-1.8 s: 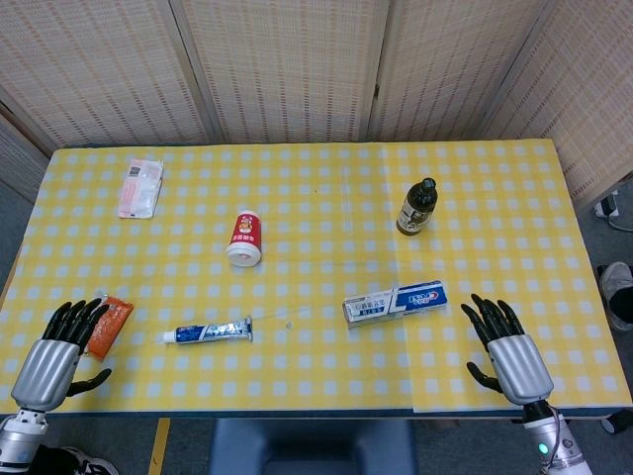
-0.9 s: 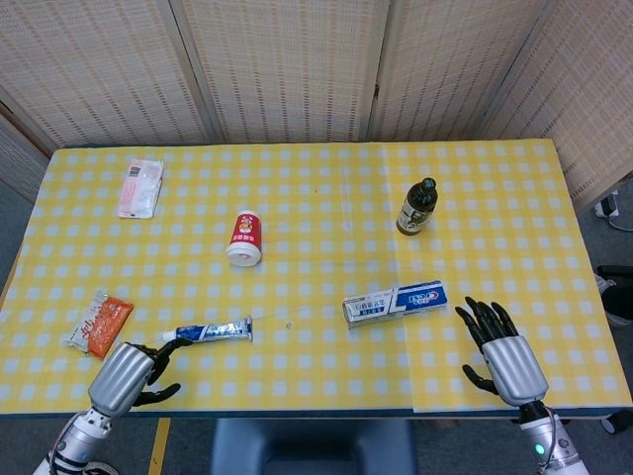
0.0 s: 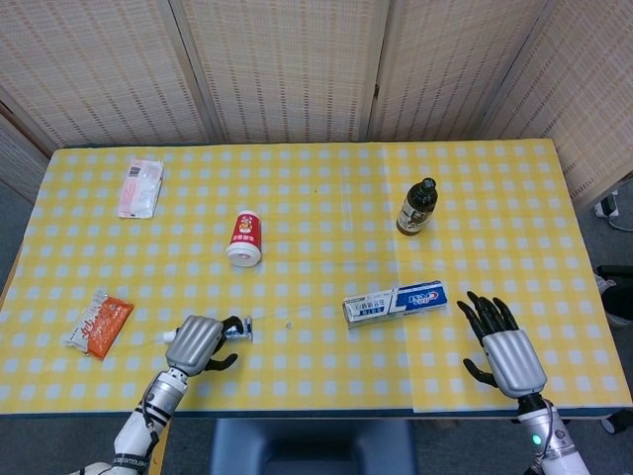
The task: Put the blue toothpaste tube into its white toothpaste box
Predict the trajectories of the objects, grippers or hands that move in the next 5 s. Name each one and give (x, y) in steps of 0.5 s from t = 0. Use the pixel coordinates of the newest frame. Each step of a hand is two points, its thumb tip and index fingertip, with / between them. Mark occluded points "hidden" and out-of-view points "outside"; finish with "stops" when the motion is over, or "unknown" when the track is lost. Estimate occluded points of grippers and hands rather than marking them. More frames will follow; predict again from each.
blue toothpaste tube: (209, 332) (209, 332) (209, 332) (212, 333) (218, 336) (219, 337) (212, 336) (209, 331) (210, 320) (214, 304) (220, 290)
white and blue toothpaste box: (395, 304) (395, 304) (395, 304) (395, 304) (395, 304) (395, 304) (395, 304) (395, 307) (384, 305) (361, 301) (322, 306)
left hand: (236, 356)/(241, 331) (235, 344)/(240, 318) (230, 344)/(233, 319) (230, 344)/(229, 323) (228, 347)/(225, 324) (218, 352)/(217, 324) (205, 351)/(206, 321) (203, 346)/(202, 316) (208, 333)/(201, 304) (211, 314)/(201, 282) (220, 298)/(207, 263)
right hand: (465, 360)/(458, 302) (466, 359)/(459, 301) (464, 361)/(457, 302) (463, 362)/(455, 303) (454, 354)/(443, 297) (434, 338)/(419, 288) (411, 324)/(395, 282) (404, 321)/(392, 288) (391, 318)/(384, 288) (366, 315)/(364, 283) (327, 323)/(326, 290)

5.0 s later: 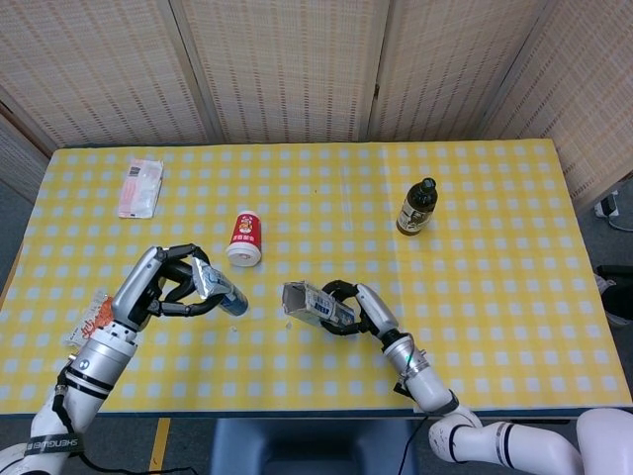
blue toothpaste tube: (221, 289) (228, 287) (235, 294) (242, 301) (252, 306) hidden (308, 313) (332, 300) hidden hidden hidden
white and blue toothpaste box: (319, 307) (289, 317) (276, 320) (266, 322) (265, 321) (270, 323) (292, 317) (332, 300) (361, 296) (355, 306) (344, 314)
left hand: (221, 297)/(208, 262) (229, 293)/(215, 258) (235, 300)/(222, 263) (242, 308)/(230, 270) (249, 312)/(240, 274) (244, 305)/(232, 236) (206, 294)/(189, 220) (176, 289)/(156, 220) (172, 292)/(152, 223) (170, 299)/(157, 233) (155, 310)/(146, 246)
right hand: (324, 324)/(323, 290) (293, 334)/(293, 298) (280, 338)/(281, 302) (270, 339)/(271, 302) (267, 338)/(269, 298) (271, 339)/(270, 301) (292, 333)/(289, 295) (333, 318)/(327, 278) (366, 312)/(358, 275) (366, 317)/(357, 284) (361, 322)/(348, 279)

